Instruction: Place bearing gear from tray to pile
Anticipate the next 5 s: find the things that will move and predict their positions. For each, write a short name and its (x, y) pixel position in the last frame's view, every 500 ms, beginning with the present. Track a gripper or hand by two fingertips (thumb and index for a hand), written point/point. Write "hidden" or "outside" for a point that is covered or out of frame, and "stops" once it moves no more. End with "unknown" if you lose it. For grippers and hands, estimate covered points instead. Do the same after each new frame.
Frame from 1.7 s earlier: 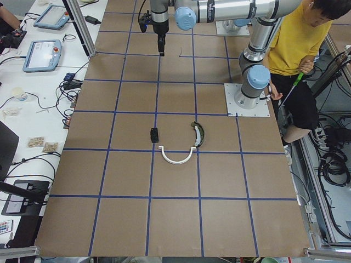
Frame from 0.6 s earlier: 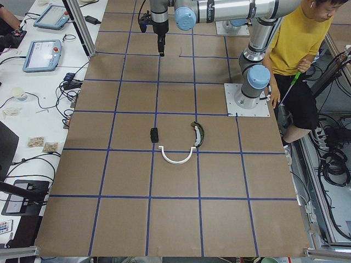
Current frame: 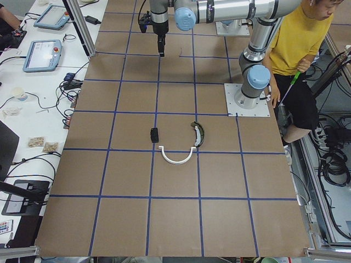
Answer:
hand on the left: (280, 100)/(275, 107) (280, 100)/(275, 107) (280, 100)/(275, 107) (280, 100)/(275, 107) (279, 100)/(275, 107) (279, 100)/(275, 107) (280, 100)/(275, 106) (287, 92)/(284, 98) (298, 80)/(297, 86) (307, 70)/(307, 76) (306, 70)/(306, 76)
hand on the right: (299, 66)/(299, 71) (298, 66)/(299, 71) (298, 66)/(298, 71) (300, 66)/(301, 71) (303, 67)/(304, 71) (304, 67)/(306, 72) (302, 67)/(303, 71) (302, 67)/(304, 72) (304, 67)/(307, 73) stops
robot's right gripper: outside outside outside outside outside outside outside outside (163, 9)/(163, 7) (168, 37)/(168, 35) (173, 55)/(174, 53)

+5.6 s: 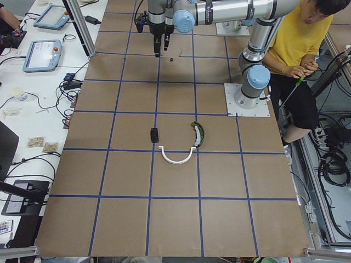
small black bearing gear: (171, 59) (171, 59) (171, 59) (171, 59) (171, 59) (171, 59) (171, 59) (170, 60) (161, 64) (156, 77) (155, 98)
hand on the left: (304, 70)/(304, 76) (303, 70)/(304, 77) (302, 71)/(303, 77) (302, 70)/(301, 76) (302, 70)/(300, 76) (302, 70)/(299, 75) (302, 71)/(299, 76) (303, 67)/(300, 72) (304, 33)/(306, 35) (305, 16)/(310, 16) (307, 16)/(313, 18)
robot's left gripper: (156, 58)/(157, 47) (161, 59)/(161, 48) (164, 56)/(166, 46) (165, 57)/(168, 48) (169, 60)/(172, 52) (170, 62)/(173, 54) (171, 62)/(173, 57) (172, 61)/(172, 59) (165, 64)/(166, 61) (150, 80)/(150, 77) (152, 109)/(152, 106)
robot's right gripper: (161, 42)/(162, 35) (157, 6)/outside outside outside outside outside outside outside outside outside outside

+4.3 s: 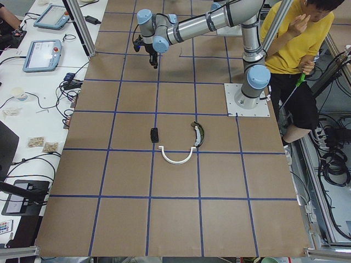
small black bearing gear: (156, 67) (155, 88) (155, 109) (159, 125) (167, 135) (171, 140) stops
hand on the left: (304, 15)/(309, 16) (306, 16)/(312, 17) (308, 17)/(314, 18) (308, 22)/(313, 24) (307, 33)/(310, 35) (305, 44)/(307, 47) (302, 55)/(304, 59) (299, 67)/(301, 72) (300, 68)/(297, 74) (301, 67)/(295, 75) (298, 66)/(294, 75)
hand on the right: (301, 68)/(303, 72) (301, 67)/(303, 72) (300, 67)/(302, 72) (300, 67)/(302, 72) (300, 67)/(302, 71) (299, 66)/(300, 70) (298, 65)/(298, 69) (296, 64)/(296, 68) (300, 68)/(301, 74) (303, 72)/(305, 80) (302, 71)/(301, 80)
robot's left gripper: (156, 69)/(157, 66) (149, 97)/(149, 94) (158, 121)/(158, 117) (166, 134)/(167, 130) (172, 138)/(172, 134) (173, 140)/(173, 136) (172, 143)/(172, 129) (161, 123)/(160, 110) (154, 85)/(153, 74) (158, 67)/(157, 57) (163, 62)/(163, 53)
robot's right gripper: outside outside (160, 7)/(158, 5) (162, 32)/(161, 30) (169, 55)/(169, 53) (168, 57)/(168, 52) (158, 22)/(157, 14) outside outside outside outside

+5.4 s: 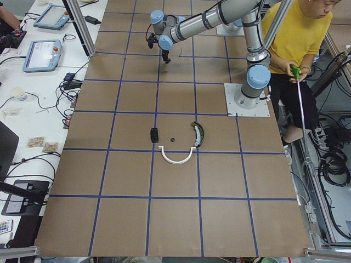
small black bearing gear: (169, 60) (169, 60) (169, 60) (169, 61) (167, 61) (161, 66) (152, 86) (160, 111) (167, 130) (170, 133) (173, 136)
hand on the left: (297, 65)/(293, 75) (293, 68)/(294, 74) outside outside outside (350, 76)/(350, 83) (350, 79)/(350, 85) (349, 79)/(350, 84) stops
hand on the right: (301, 71)/(297, 81) (297, 63)/(296, 69) (306, 47)/(304, 52) (316, 30)/(314, 35) (321, 20)/(320, 25) outside outside outside (344, 23)/(346, 29) (344, 18)/(346, 24) (345, 14)/(346, 20)
robot's left gripper: (167, 63)/(168, 54) (169, 64)/(169, 56) (169, 64)/(169, 57) (170, 64)/(170, 59) (168, 63)/(168, 60) (158, 65)/(158, 63) (151, 89)/(151, 86) (161, 120)/(160, 116) (169, 131)/(169, 127) (172, 134)/(171, 131) (173, 138)/(173, 134)

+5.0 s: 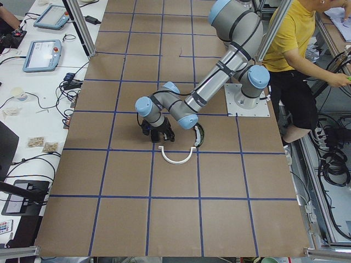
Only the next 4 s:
hand on the left: (348, 77)/(350, 82) (348, 74)/(350, 79) (349, 72)/(350, 76) (349, 69)/(350, 75) (350, 68)/(350, 74) outside outside outside outside
robot's left gripper: (173, 138)/(173, 134) (174, 138)/(173, 134) (174, 141)/(172, 130) (160, 129)/(159, 116) (144, 92)/(146, 80) (153, 58)/(156, 48) (163, 48)/(166, 37) (166, 51)/(168, 39) (169, 54)/(169, 43)

